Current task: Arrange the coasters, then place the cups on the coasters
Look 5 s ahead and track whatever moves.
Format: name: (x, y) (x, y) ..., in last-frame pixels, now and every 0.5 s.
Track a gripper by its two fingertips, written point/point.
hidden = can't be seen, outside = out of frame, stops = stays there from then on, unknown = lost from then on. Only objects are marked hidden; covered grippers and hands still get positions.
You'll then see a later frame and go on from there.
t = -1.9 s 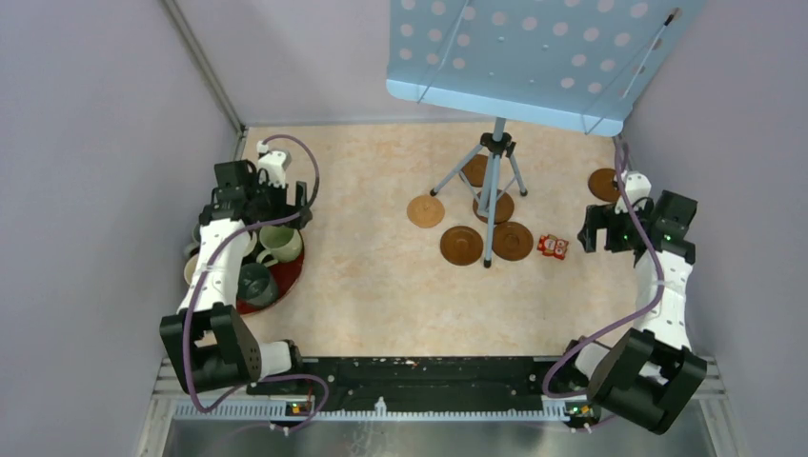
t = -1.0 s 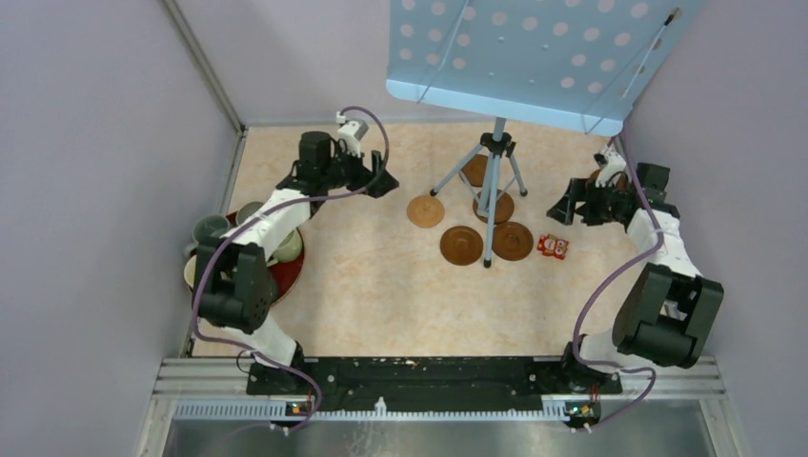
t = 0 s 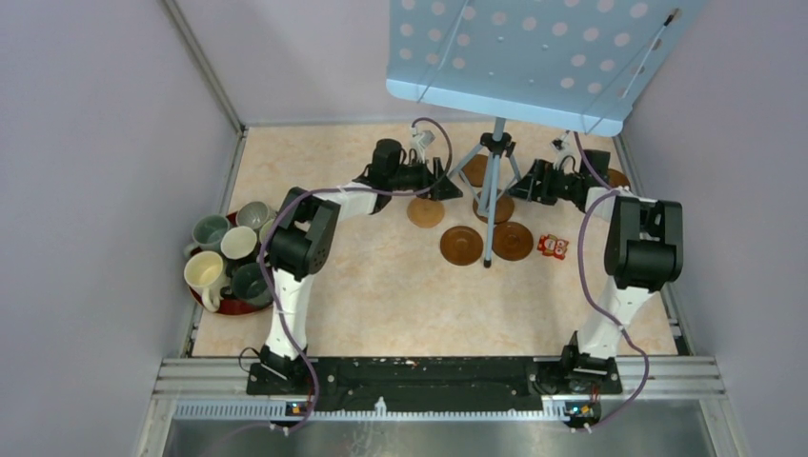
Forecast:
light blue music stand on tripod: (515, 86) (512, 74) (509, 63) (506, 55) (505, 53) (505, 53) (499, 46) (494, 41) stops
robot's left gripper: (449, 189)/(462, 193) (452, 177)/(465, 179) (442, 161)/(456, 162) (434, 145)/(449, 146) (420, 154)/(435, 155) (444, 157)/(456, 158) (440, 142)/(455, 144) (431, 136)/(448, 139) (414, 139)/(433, 147) (404, 195)/(421, 215) (434, 215)/(446, 242)
robot's right gripper: (505, 192)/(520, 194) (503, 181)/(517, 184) (498, 168)/(512, 171) (490, 157)/(505, 159) (491, 160)/(505, 162) (491, 157)/(506, 160) (491, 147)/(505, 150) (488, 140)/(502, 143) (507, 156)/(523, 158) (527, 198)/(549, 191) (529, 229)/(553, 215)

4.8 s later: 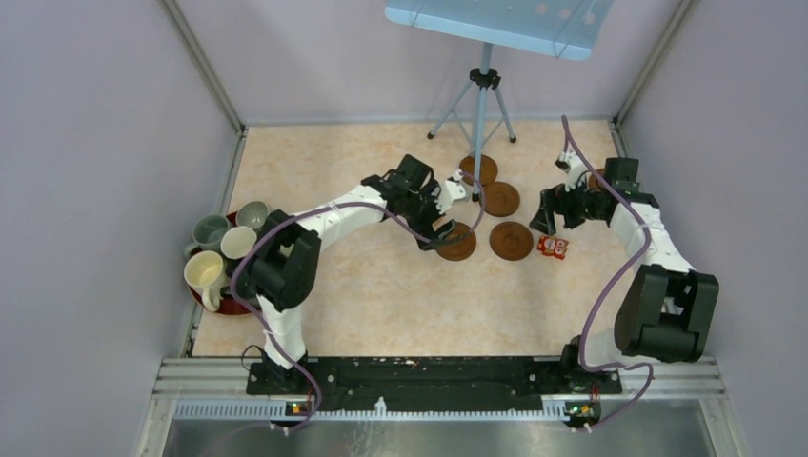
light wooden coaster: hidden (425, 211) (425, 211) (412, 208) (386, 206) (369, 212) (365, 223) (365, 225) (371, 217) stops
dark brown wooden coaster: (454, 241) (454, 241) (454, 241) (454, 241) (454, 241) (454, 241) (451, 240) (439, 227) (435, 221) stops
robot's left gripper: (429, 219)/(441, 246) (436, 211)/(450, 236) (427, 208)/(440, 221) (414, 204)/(423, 212) (375, 199)/(384, 206) (363, 206)/(372, 214) (360, 216)/(369, 224) (359, 218)/(368, 227) (365, 211)/(375, 219) (368, 207)/(378, 215) (366, 214)/(377, 223)
robot's right gripper: (531, 224)/(555, 211) (527, 232)/(551, 218) (505, 233)/(524, 217) (478, 240)/(489, 226) (464, 235)/(477, 222) (460, 237)/(473, 223) (448, 232)/(460, 218) (436, 219)/(449, 207) (431, 211)/(443, 199) (431, 211)/(443, 199) (436, 219)/(448, 207)

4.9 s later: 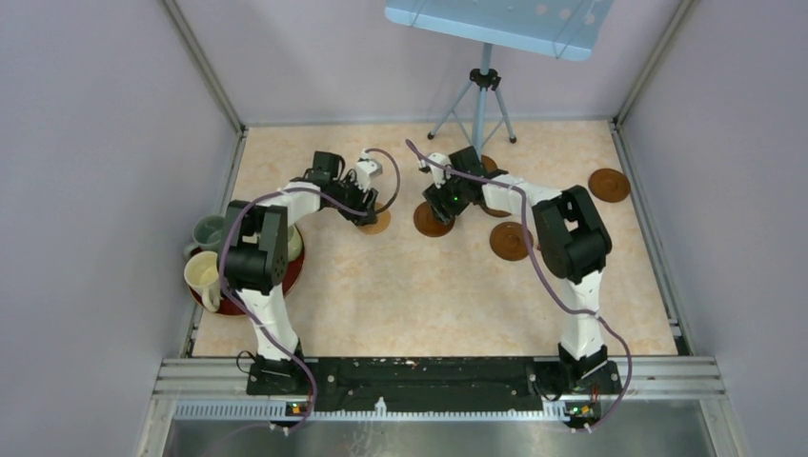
light wooden coaster: (372, 218) (384, 227) (390, 232) stops
dark brown wooden coaster: (433, 218) (439, 228) (445, 235) stops
small red owl figure: (553, 246) (553, 246) (553, 246) (553, 246) (553, 246) (553, 246) (553, 246) (564, 256) (595, 283) stops
robot's left gripper: (367, 212)/(377, 222) (375, 223)/(385, 233) (385, 226)/(395, 237) (383, 228)/(399, 241) (378, 222)/(396, 239) stops
robot's right gripper: (435, 218)/(446, 205) (444, 230)/(455, 218) (449, 232)/(461, 219) (451, 223)/(467, 206) (500, 230)/(517, 216) (537, 238)/(552, 229) (538, 229)/(548, 224) (543, 235)/(551, 231) (581, 272)/(593, 266) (598, 189)/(619, 185) (588, 190)/(608, 188)

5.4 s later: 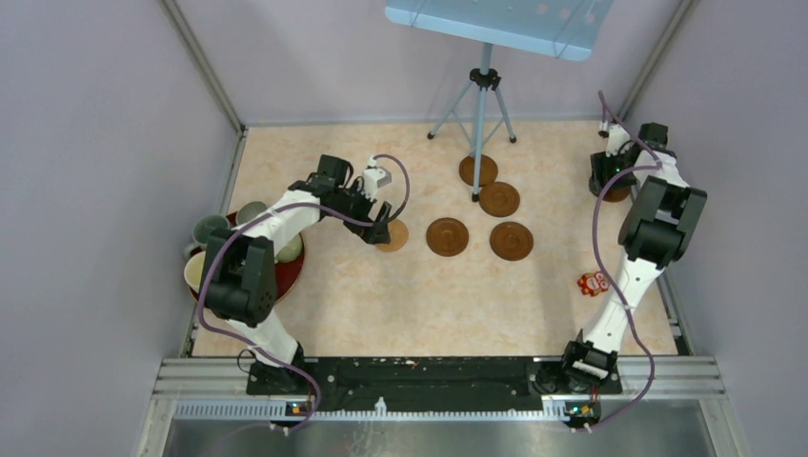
dark brown wooden coaster: (499, 199) (499, 199) (499, 199) (499, 199) (499, 199) (499, 199) (499, 199) (499, 199) (499, 199) (499, 199) (515, 197)
dark brown wooden coaster: (610, 186) (605, 219) (567, 256) (547, 266) (524, 295) (468, 308) (403, 284) stops
robot's left gripper: (370, 224)/(389, 240) (368, 219)/(387, 235) (344, 210)/(364, 219) (326, 207)/(347, 211) (321, 209)/(342, 212) (313, 203)/(334, 205) (312, 204)/(333, 206) (314, 202)/(333, 204) (313, 201)/(333, 204) (314, 202)/(333, 205) (313, 207)/(333, 212)
robot's right gripper: (591, 189)/(607, 186) (590, 231)/(600, 224) (557, 272)/(564, 261) (539, 287)/(542, 274) (524, 318)/(523, 304) (458, 328)/(457, 312) (394, 291)/(396, 269) (484, 232)/(494, 219) (518, 203)/(532, 196) (507, 198)/(523, 191) (514, 194)/(527, 189)

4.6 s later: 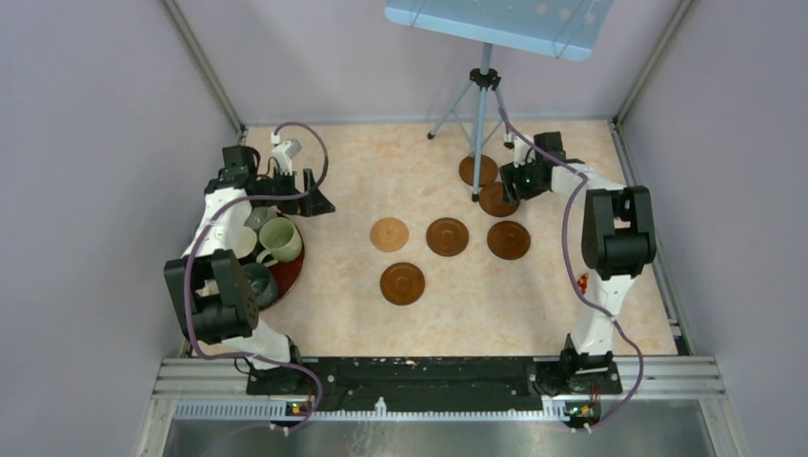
dark brown wooden coaster: (499, 199) (521, 196) (584, 226) (555, 252) (525, 278) (498, 300) (486, 300) stops
robot's left gripper: (314, 204)/(334, 207) (314, 207)/(334, 212) (323, 209)/(343, 216) (327, 210)/(347, 217) (326, 205)/(346, 212) (326, 202)/(346, 209) stops
robot's right gripper: (504, 199)/(520, 192) (528, 193)/(540, 188) (589, 226)/(600, 220) (578, 262)/(585, 251) (533, 281)/(535, 266) (483, 303)/(482, 289) (478, 287)/(483, 266) (523, 202)/(541, 197) (503, 170)/(520, 170) (483, 166)/(501, 165) (486, 168)/(501, 167)

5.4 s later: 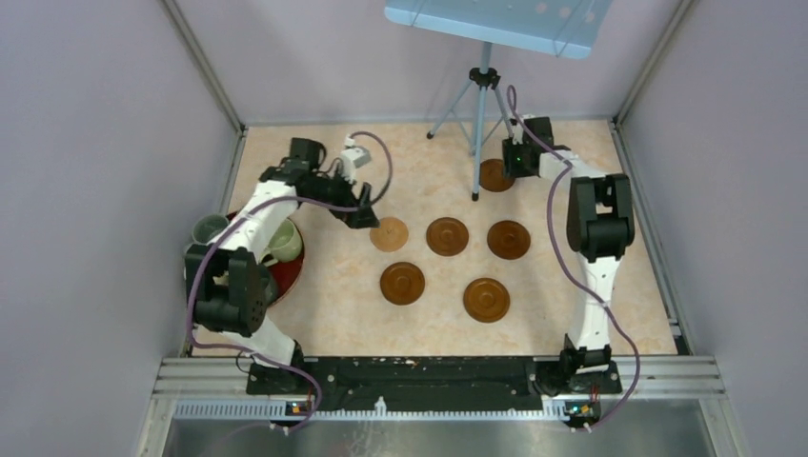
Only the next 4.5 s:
dark brown wooden coaster: (486, 300) (486, 300) (486, 300) (485, 300) (464, 299) (447, 295) (437, 293) stops
dark brown wooden coaster: (496, 175) (537, 207) (574, 241) (568, 268) (563, 274) (546, 279) (533, 282) (527, 283) (518, 285) (508, 288)
robot's left gripper: (362, 209)/(379, 224) (463, 260)/(467, 288) (482, 273)/(486, 297) (471, 281)/(473, 297) (448, 276)/(451, 291) (423, 271)/(426, 288) (409, 259)/(414, 279) (392, 260)/(398, 282) (387, 259)/(393, 282) (384, 270)/(387, 286)
robot's right gripper: (506, 174)/(517, 173) (570, 198)/(582, 197) (583, 241)/(593, 236) (572, 263)/(579, 256) (555, 271)/(561, 262) (539, 275)/(543, 266) (525, 279)/(529, 270) (519, 281)/(523, 272) (503, 282)/(506, 273) (498, 285)/(501, 274)

